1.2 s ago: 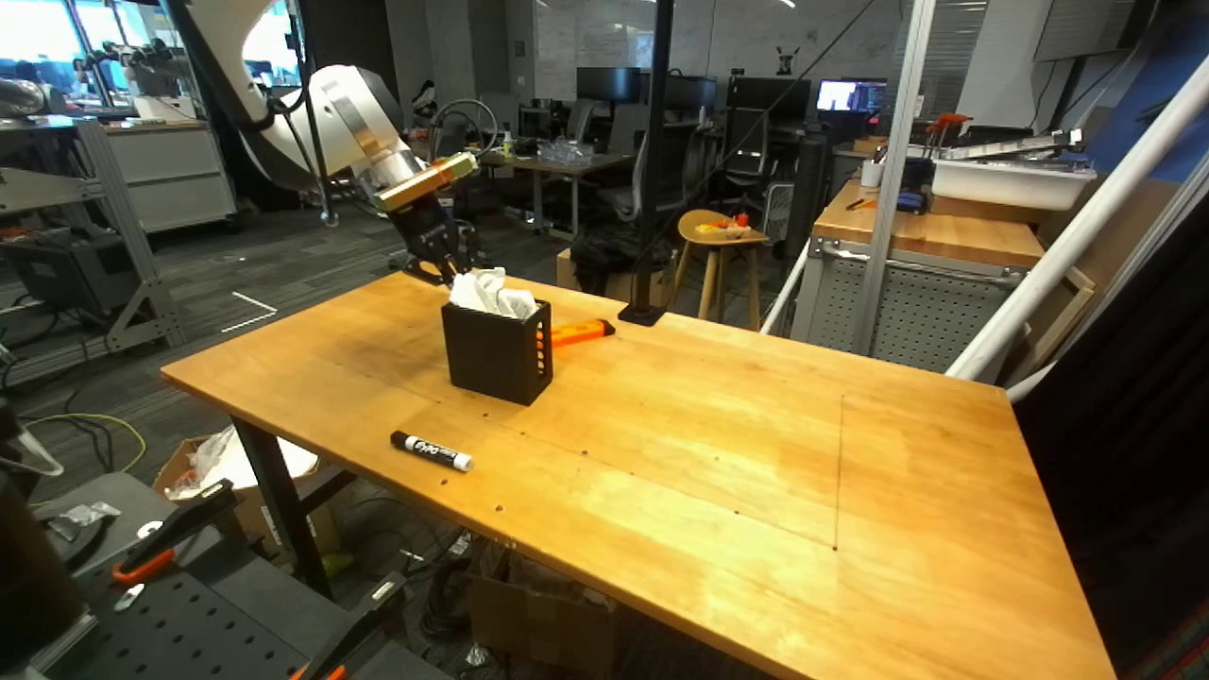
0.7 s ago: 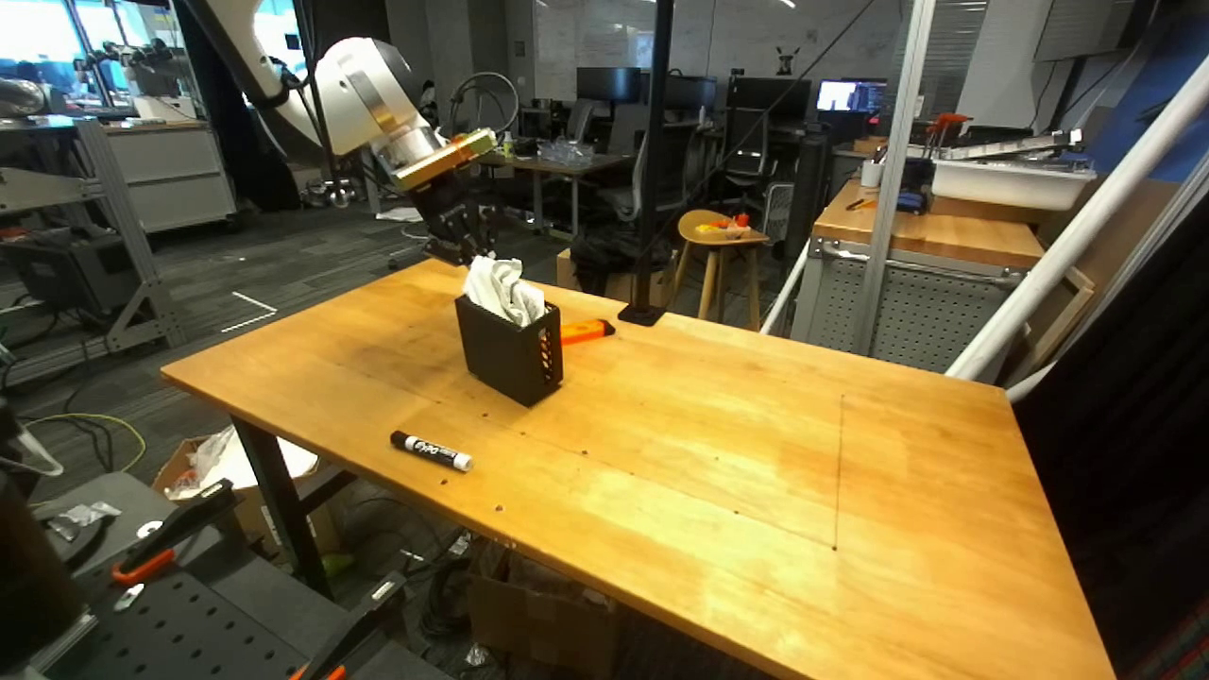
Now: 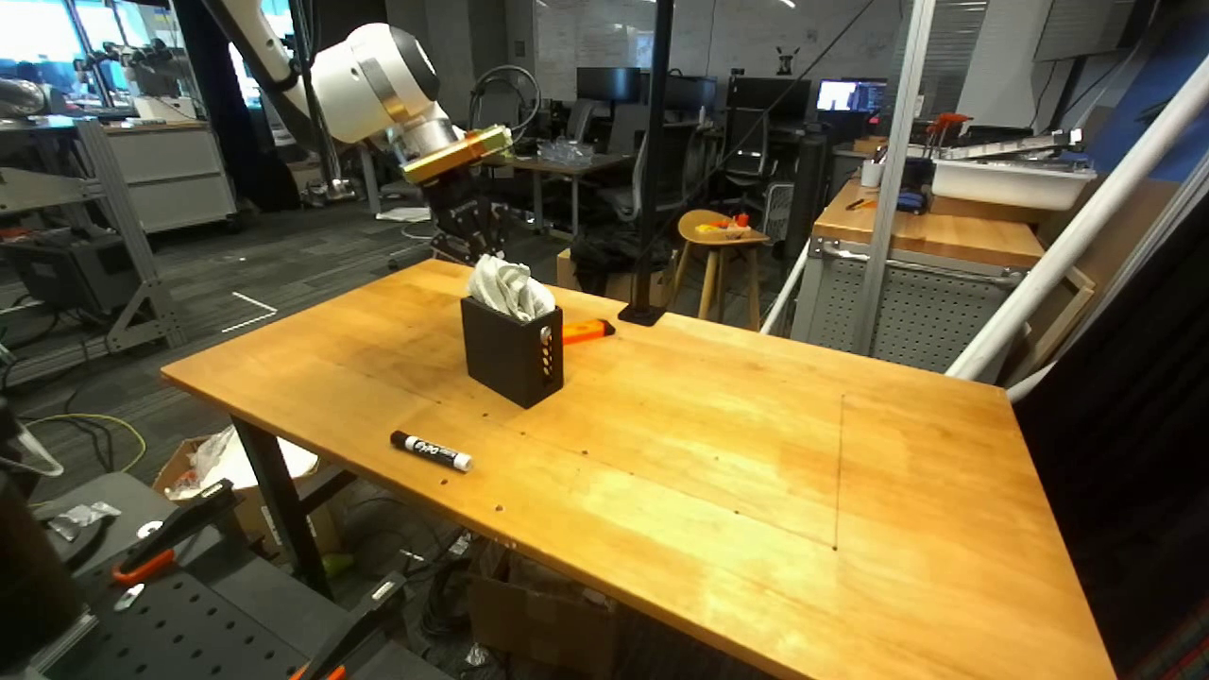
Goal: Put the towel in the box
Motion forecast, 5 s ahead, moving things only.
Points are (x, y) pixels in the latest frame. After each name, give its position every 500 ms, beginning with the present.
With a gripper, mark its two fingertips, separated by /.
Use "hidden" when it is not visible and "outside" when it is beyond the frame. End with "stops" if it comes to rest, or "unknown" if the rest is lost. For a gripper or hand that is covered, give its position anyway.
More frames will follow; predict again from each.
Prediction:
white towel: (514, 306) (515, 313) (509, 323) (505, 334) (504, 341) (504, 345) (504, 349) (499, 353) (487, 360) stops
black box: (512, 346) (512, 346) (507, 347) (504, 352) (502, 355) (502, 357) (502, 359) (497, 361) (485, 359) stops
gripper: (504, 277)/(499, 280) (517, 288)/(511, 291) (506, 310)/(500, 312) (506, 330)/(500, 331) (506, 330)/(500, 330) (506, 330)/(500, 330) (511, 342)/(505, 342) (507, 350)/(502, 349) (491, 363)/(487, 361) stops

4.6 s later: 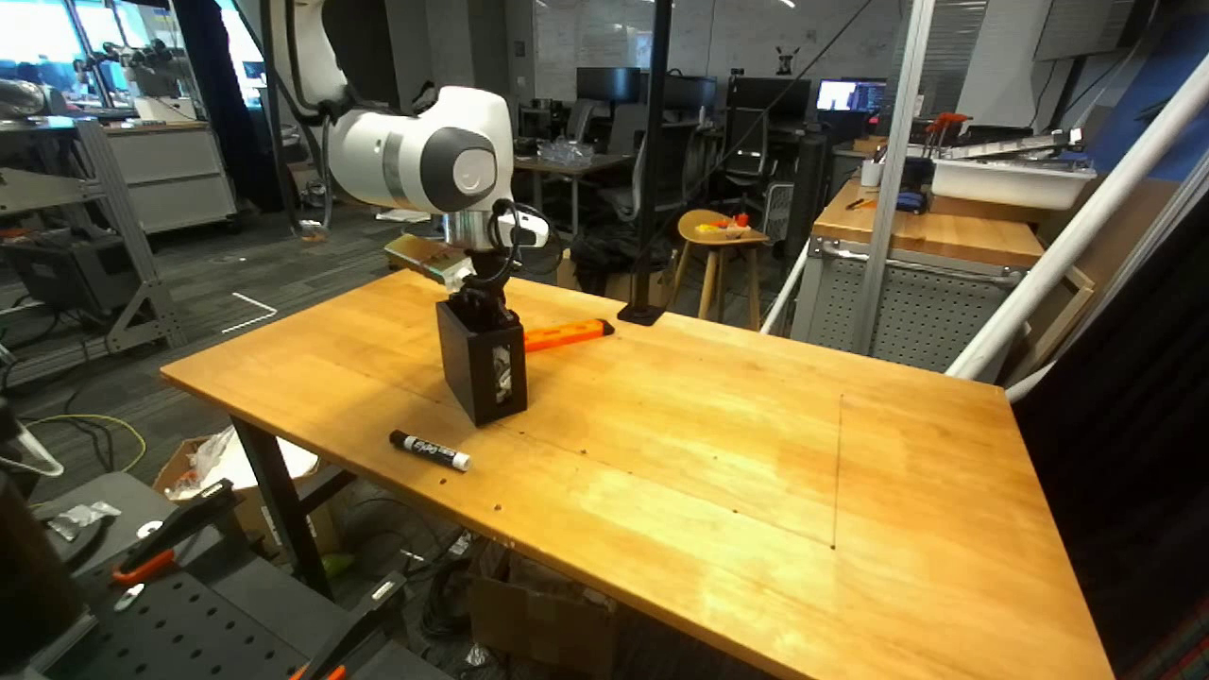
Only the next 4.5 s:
gripper: (488, 367)/(484, 364) (494, 365)/(474, 356) (494, 343)/(457, 334) (494, 320)/(454, 315) (481, 311)/(467, 310) (472, 328)/(471, 328) (476, 358)/(475, 358) (473, 366)/(472, 366) (473, 346)/(470, 345) (474, 279)/(472, 279)

